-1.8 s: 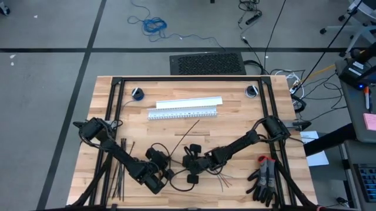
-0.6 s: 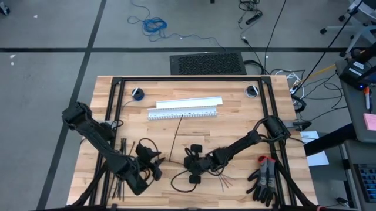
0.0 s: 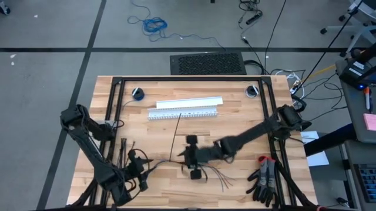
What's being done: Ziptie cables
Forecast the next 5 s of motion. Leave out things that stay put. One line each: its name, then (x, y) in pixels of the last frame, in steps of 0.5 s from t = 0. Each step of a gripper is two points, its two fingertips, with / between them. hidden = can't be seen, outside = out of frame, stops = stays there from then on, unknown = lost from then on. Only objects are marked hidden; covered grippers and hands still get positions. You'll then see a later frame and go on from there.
black zip tie: (123, 169) (123, 169) (123, 169) (123, 169) (123, 169) (130, 169) (147, 168) (165, 167) (186, 181) (196, 191) (203, 190)
robot's left gripper: (153, 161)/(156, 167) (135, 149)/(140, 152) (132, 145)/(138, 146) (132, 141)/(137, 143) (136, 141)/(138, 141) (137, 142)/(138, 142) (148, 137)/(149, 138) (171, 137)/(171, 138) (193, 175)/(193, 175) (198, 199)/(197, 199) (203, 199)/(202, 199)
robot's right gripper: (178, 161)/(177, 155) (170, 140)/(170, 137) (177, 146)/(176, 142) (175, 145)/(174, 141) (176, 145)/(175, 141) (177, 145)/(175, 141) (183, 153)/(182, 149) (208, 160)/(209, 155) (216, 159)/(218, 154) (213, 177)/(211, 172) (208, 188)/(204, 182)

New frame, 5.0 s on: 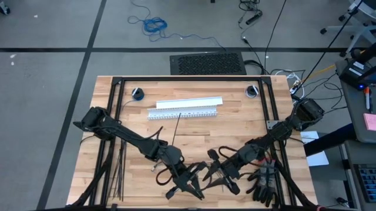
black zip tie: (203, 190) (202, 190) (201, 192) (201, 193) (201, 192) (199, 184) (191, 164) (190, 158) stops
robot's left gripper: (203, 199)/(202, 199) (202, 200)/(202, 200) (199, 205)/(199, 205) (199, 206)/(198, 206) (201, 202)/(201, 203) (203, 199)/(202, 201) (192, 160)/(192, 168) (184, 150)/(187, 156) (185, 151)/(187, 158) (191, 151)/(191, 159) (191, 152)/(191, 158)
robot's right gripper: (208, 188)/(204, 182) (205, 193)/(201, 187) (203, 194)/(199, 188) (202, 194)/(198, 188) (201, 192)/(199, 189) (195, 183)/(195, 183) (191, 159)/(191, 159) (193, 157)/(193, 157) (193, 156)/(193, 156) (193, 156)/(193, 156) (193, 148)/(193, 148)

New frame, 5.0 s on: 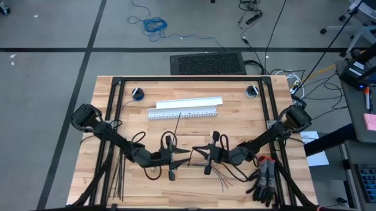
black zip tie: (190, 157) (190, 155) (191, 154) (191, 153) (192, 153) (196, 154) (200, 156) (202, 156) (199, 156) (199, 166) (198, 168)
robot's left gripper: (191, 152)/(191, 158) (187, 144)/(189, 150) (189, 150)/(190, 157) (192, 146)/(192, 150) (192, 150)/(192, 150) (194, 149)/(194, 149) (190, 143)/(190, 143) (194, 138)/(194, 138) (198, 130)/(198, 130) (197, 154)/(197, 154) (198, 149)/(198, 149)
robot's right gripper: (193, 148)/(193, 148) (194, 152)/(194, 152) (193, 151)/(193, 151) (193, 151)/(193, 151) (193, 151)/(193, 151) (194, 154)/(194, 153) (202, 174)/(202, 165) (214, 170)/(215, 162) (211, 168)/(212, 161) (210, 166)/(211, 159) (214, 180)/(213, 173)

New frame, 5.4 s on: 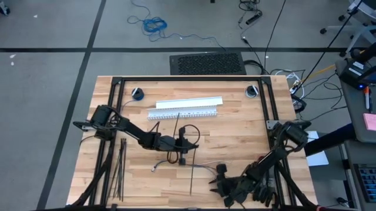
multicoloured cable bundle: (193, 167) (193, 166) (193, 166) (193, 166) (193, 166) (193, 166) (193, 166) (194, 167) (195, 172) (196, 177) (197, 177)
black zip tie: (174, 137) (173, 137) (173, 137) (173, 137) (173, 137) (173, 137) (173, 136) (173, 137) (177, 141) (182, 145) (177, 147)
black zip tie: (193, 171) (193, 160) (193, 164) (193, 163) (193, 163) (194, 163) (195, 166) (198, 171) (206, 183) (210, 195) (205, 182)
robot's left gripper: (199, 147)/(199, 147) (195, 137)/(195, 137) (192, 141)/(192, 141) (192, 140)/(192, 140) (192, 140)/(192, 140) (192, 140)/(192, 140) (192, 145)/(192, 145) (191, 151)/(191, 151) (200, 165)/(200, 165) (205, 180)/(205, 180) (206, 157)/(206, 157)
robot's right gripper: (210, 189)/(209, 183) (200, 182)/(198, 176) (200, 185)/(199, 179) (201, 189)/(199, 183) (197, 182)/(196, 177) (197, 178)/(196, 176) (200, 173)/(200, 173) (201, 177)/(201, 177) (211, 193)/(211, 193) (218, 209)/(215, 205) (210, 196)/(208, 189)

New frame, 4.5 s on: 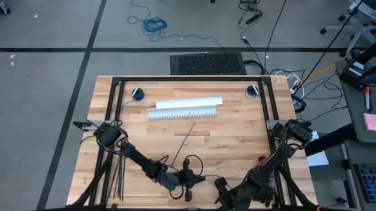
black zip tie: (182, 145) (177, 147) (175, 149) (175, 149) stops
black zip tie: (210, 195) (205, 182) (208, 175) (210, 183) (208, 190) (206, 192) (204, 193) (203, 192) (203, 192) (204, 191) (205, 186)
robot's left gripper: (205, 180)/(205, 180) (206, 157)/(206, 157) (207, 145)/(207, 145) (208, 165)/(208, 165) (208, 168)/(208, 168) (207, 171)/(207, 171) (205, 172)/(205, 172) (205, 170)/(205, 170) (205, 170)/(205, 170) (205, 169)/(205, 169) (203, 167)/(203, 167)
robot's right gripper: (218, 209)/(215, 205) (210, 196)/(208, 189) (211, 193)/(210, 187) (214, 193)/(213, 187) (219, 207)/(216, 201) outside/(209, 209) outside/(207, 209) outside/(204, 210) outside/(203, 210) outside (204, 200)/(204, 200)

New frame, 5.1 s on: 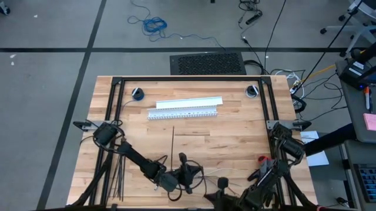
black zip tie: (205, 184) (202, 175) (201, 176) (200, 175) (200, 175) (199, 175) (198, 174) stops
robot's right gripper: (204, 195)/(204, 195) (205, 179)/(205, 179) (204, 184)/(204, 184) (201, 181)/(201, 181) (201, 180)/(201, 180) (200, 178)/(200, 178) (199, 176)/(199, 176) (199, 171)/(199, 171) (201, 178)/(201, 176) (201, 175)/(201, 168) (199, 176)/(199, 171)

